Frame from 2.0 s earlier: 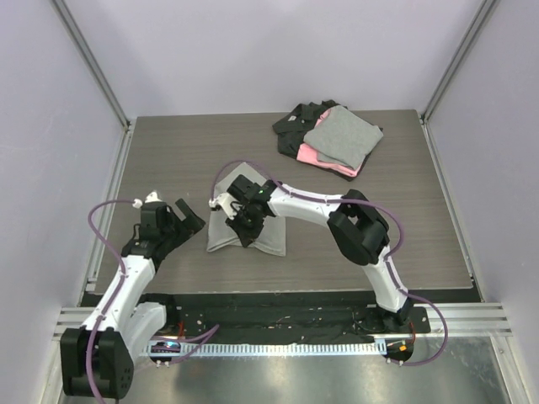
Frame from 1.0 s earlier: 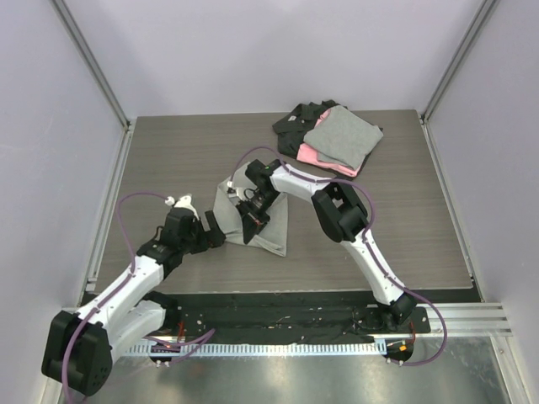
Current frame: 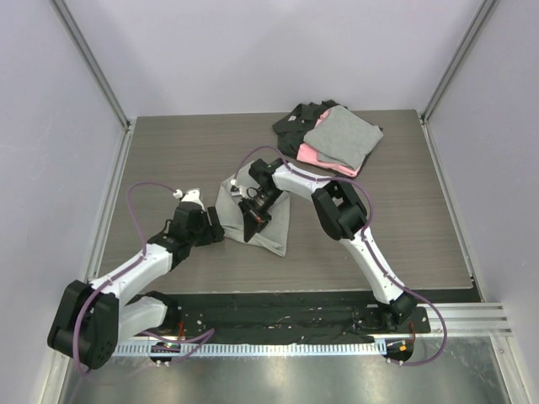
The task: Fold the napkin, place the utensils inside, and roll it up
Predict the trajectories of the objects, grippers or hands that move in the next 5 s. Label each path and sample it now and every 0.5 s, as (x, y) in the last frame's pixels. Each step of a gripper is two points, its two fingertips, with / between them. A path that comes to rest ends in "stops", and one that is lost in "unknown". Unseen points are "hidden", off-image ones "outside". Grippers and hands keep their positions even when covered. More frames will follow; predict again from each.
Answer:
robot's left gripper: (205, 233)/(223, 230) (207, 226)/(222, 223) (210, 224)/(224, 222) (213, 221)/(224, 219) (218, 222)/(218, 222) stops
robot's right gripper: (248, 241)/(248, 241) (248, 240)/(248, 240) (248, 240)/(248, 240) (248, 240)/(248, 240) (248, 239)/(248, 239) (247, 233)/(252, 232) (257, 221)/(270, 211) (264, 244)/(274, 226) (268, 236)/(276, 219) (274, 239)/(278, 230) (269, 245)/(269, 244)

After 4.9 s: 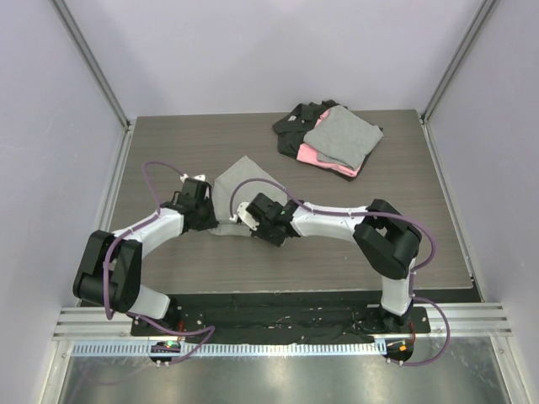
robot's left gripper: (215, 224)/(215, 224) (212, 221)/(212, 221) (197, 216)/(219, 210) (197, 218)/(217, 212) (203, 220)/(215, 216) (212, 217)/(213, 216) stops
robot's right gripper: (273, 239)/(274, 238) (266, 250)/(266, 249) (266, 252)/(266, 252) (266, 252)/(266, 252) (266, 252)/(266, 252) (266, 250)/(267, 250) (260, 230)/(267, 224) (258, 251)/(264, 245) (270, 246)/(275, 240) (270, 243)/(278, 236) (242, 233)/(249, 219)

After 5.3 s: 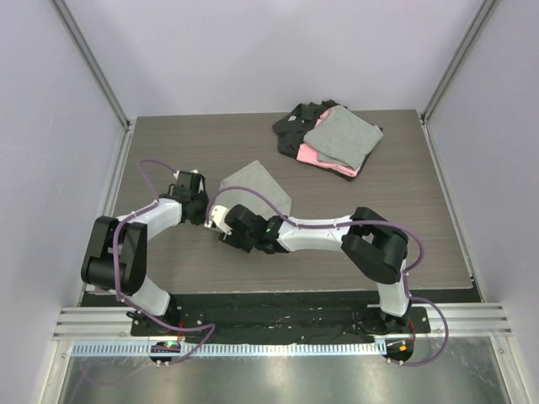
grey cloth napkin: (252, 206) (252, 206) (252, 207) (248, 220) (250, 220) (251, 219) (251, 218) (251, 218) (250, 218) (251, 221) (251, 228)
robot's left gripper: (214, 219)/(214, 219) (214, 219)/(214, 219) (214, 219)/(215, 218) (195, 213)/(210, 206) (200, 234)/(215, 225) (209, 235)/(216, 231) (214, 233)/(215, 233) (214, 233)/(214, 233) (213, 232)/(213, 232) (207, 230)/(214, 226) (197, 233)/(212, 224)
robot's right gripper: (239, 240)/(245, 226) (240, 238)/(244, 227) (242, 231)/(243, 229) (242, 249)/(243, 247) (245, 250)/(245, 248) (246, 249)/(246, 247) (242, 245)/(248, 233) (235, 247)/(241, 230) (238, 249)/(243, 232) (241, 246)/(243, 240) (240, 255)/(242, 252)

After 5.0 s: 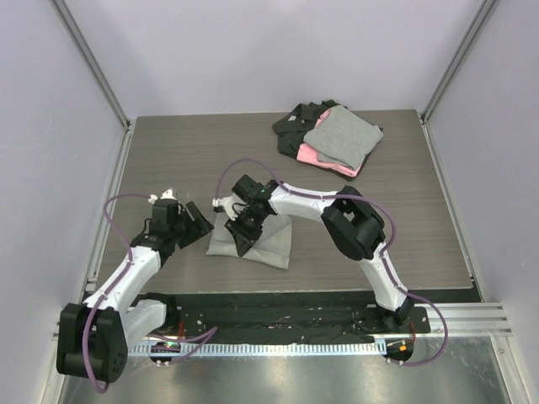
robot's left gripper: (197, 235)/(212, 226) (204, 244)/(215, 235) (214, 240)/(214, 240) (215, 238)/(215, 238) (215, 238)/(215, 238) (215, 239)/(215, 239) (215, 238)/(215, 238) (200, 234)/(215, 223) (197, 241)/(212, 230) (201, 243)/(213, 234) (204, 239)/(211, 234)
robot's right gripper: (240, 255)/(242, 252) (241, 254)/(243, 253) (241, 253)/(243, 252) (238, 240)/(249, 228) (240, 263)/(246, 240) (244, 257)/(249, 237) (243, 247)/(244, 243) (239, 249)/(240, 245) (236, 256)/(237, 254) stops

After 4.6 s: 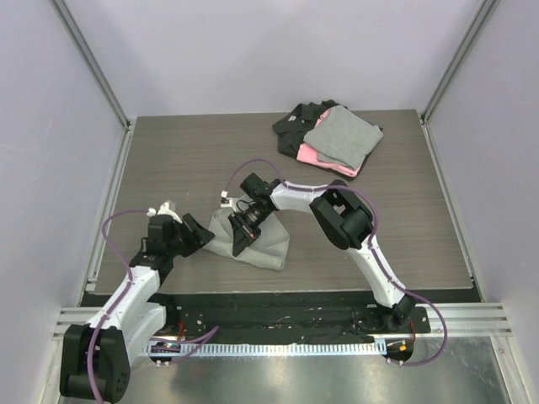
grey cloth napkin: (250, 233) (250, 233) (251, 233) (250, 228) (248, 224) stops
robot's left gripper: (202, 241)/(212, 234) (205, 240)/(210, 237) (209, 238)/(210, 237) (211, 234)/(212, 234) (211, 234)/(212, 234) (211, 234)/(212, 234) (211, 235)/(212, 234) (212, 234)/(212, 234) (213, 231)/(213, 231) stops
robot's right gripper: (235, 256)/(236, 256) (235, 256)/(236, 256) (235, 255)/(237, 254) (235, 246)/(244, 240) (252, 232)/(264, 217) (266, 245)/(277, 227) (270, 255)/(280, 238) (272, 252)/(276, 245) (268, 257)/(271, 253) (259, 246)/(269, 230) (231, 249)/(238, 228)

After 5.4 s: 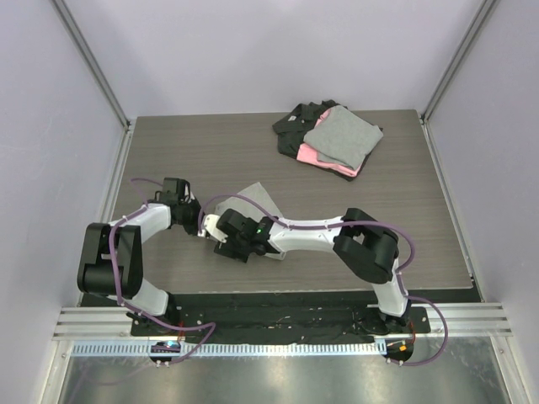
grey cloth napkin: (251, 223) (251, 222) (251, 225) (249, 233) (249, 233) (249, 233) (248, 231) (248, 231) (248, 231) (247, 234) (245, 241)
robot's left gripper: (215, 230)/(215, 229) (215, 229)/(216, 229) (202, 233)/(219, 222) (197, 242)/(214, 230) (202, 242)/(214, 233) (207, 239)/(210, 237) (209, 238)/(209, 238) (210, 237)/(210, 237) (210, 237)/(210, 237) (205, 237)/(213, 231) (194, 236)/(209, 226)
robot's right gripper: (237, 252)/(243, 232) (239, 245)/(243, 233) (239, 244)/(241, 239) (239, 252)/(241, 249) (240, 251)/(241, 249) (239, 252)/(240, 250) (241, 250)/(247, 239) (237, 262)/(241, 242) (241, 255)/(244, 239) (242, 251)/(244, 244) (239, 258)/(241, 254)

